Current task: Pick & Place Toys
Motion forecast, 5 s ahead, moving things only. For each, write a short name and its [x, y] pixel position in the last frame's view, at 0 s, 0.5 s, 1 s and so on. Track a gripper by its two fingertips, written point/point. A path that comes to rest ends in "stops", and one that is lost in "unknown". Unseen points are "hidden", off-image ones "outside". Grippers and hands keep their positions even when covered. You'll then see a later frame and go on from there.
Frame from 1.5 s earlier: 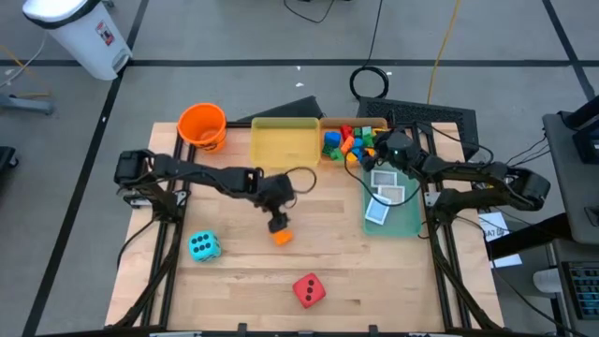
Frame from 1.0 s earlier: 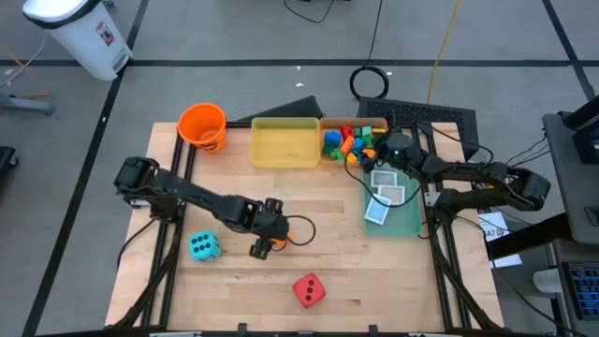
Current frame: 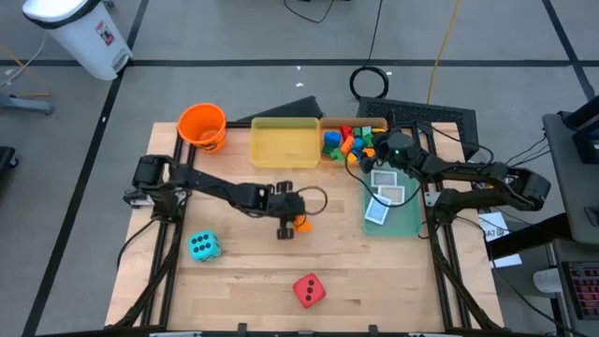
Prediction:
orange toy block: [302, 224] [313, 195] [324, 167] [331, 153] stops
turquoise die: [204, 246] [204, 246] [204, 246] [204, 246] [204, 246] [204, 246] [208, 243] [219, 235] [231, 226] [235, 222] [236, 221]
robot's left gripper: [300, 214]/[300, 214] [320, 165]/[320, 165] [321, 140]/[321, 140] [323, 136]/[327, 142] [313, 136]/[322, 152] [271, 181]/[277, 198] [205, 226]/[218, 240] [179, 253]/[191, 266] [211, 226]/[221, 239] [213, 230]/[227, 239] [223, 240]/[237, 255]

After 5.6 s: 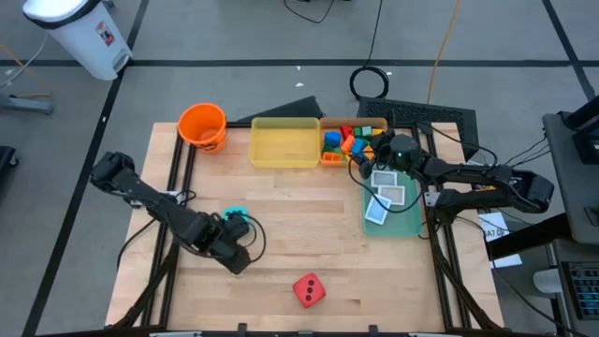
turquoise die: [236, 221] [236, 220] [236, 216] [242, 218] [245, 210] [254, 178] [265, 140] [269, 136] stops
robot's left gripper: [231, 237]/[243, 254] [226, 217]/[233, 235] [230, 214]/[236, 232] [239, 220]/[243, 230] [242, 219]/[245, 225] [246, 183]/[249, 187] [270, 137]/[270, 140] [268, 137]/[269, 140] [263, 129]/[269, 145] [275, 189]/[286, 207] [299, 239]/[305, 261]

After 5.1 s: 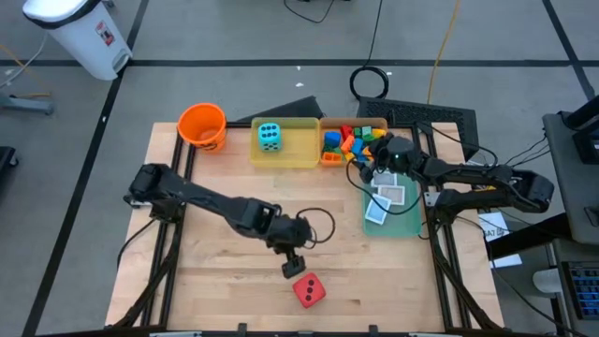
red die: [309, 290] [309, 290] [310, 291] [310, 271] [310, 236] [309, 202] [305, 144] [299, 139] stops
robot's left gripper: [299, 243]/[305, 265] [304, 268]/[310, 287] [306, 276]/[312, 294] [308, 281]/[311, 290] [313, 272]/[314, 279] [306, 201]/[307, 206] [306, 133]/[307, 135] [296, 133]/[298, 138] [293, 119]/[301, 139] [266, 125]/[277, 151] [241, 158]/[248, 182]

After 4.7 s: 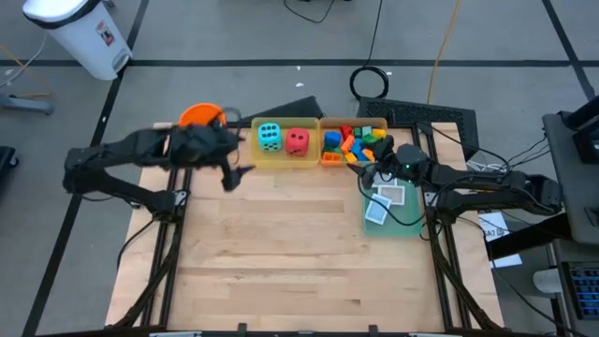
robot's left gripper: [247, 137]/[257, 162] [234, 161]/[241, 184] [229, 169]/[235, 191] [232, 179]/[234, 201] stops
robot's right gripper: [348, 162]/[358, 144] [356, 163]/[365, 145] [371, 168]/[379, 150] [378, 182]/[381, 162] [384, 187]/[384, 166] [380, 189]/[380, 168] [380, 198]/[377, 177] stops

